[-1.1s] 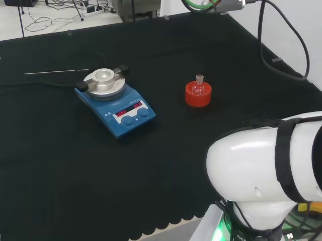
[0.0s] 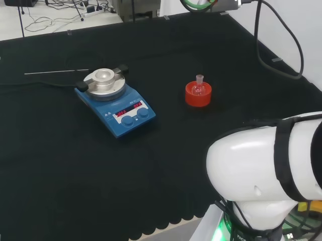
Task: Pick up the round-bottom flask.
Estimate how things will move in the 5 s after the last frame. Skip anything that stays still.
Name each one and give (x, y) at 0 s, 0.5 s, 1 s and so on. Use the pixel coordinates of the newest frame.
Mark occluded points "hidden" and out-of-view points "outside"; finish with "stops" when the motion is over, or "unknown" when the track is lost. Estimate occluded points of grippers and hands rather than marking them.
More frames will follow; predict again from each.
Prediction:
robot's hand: outside outside (188, 12) (193, 36) (196, 42) (200, 62) (200, 72) (202, 76) (203, 78) (200, 78) (200, 80)

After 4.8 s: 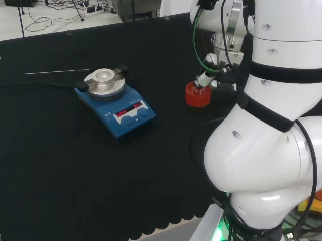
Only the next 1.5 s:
small glass round-bottom flask: (199, 87) (199, 87) (199, 85) (200, 77)
robot's hand: (200, 80) (200, 81) (202, 79) (202, 70)

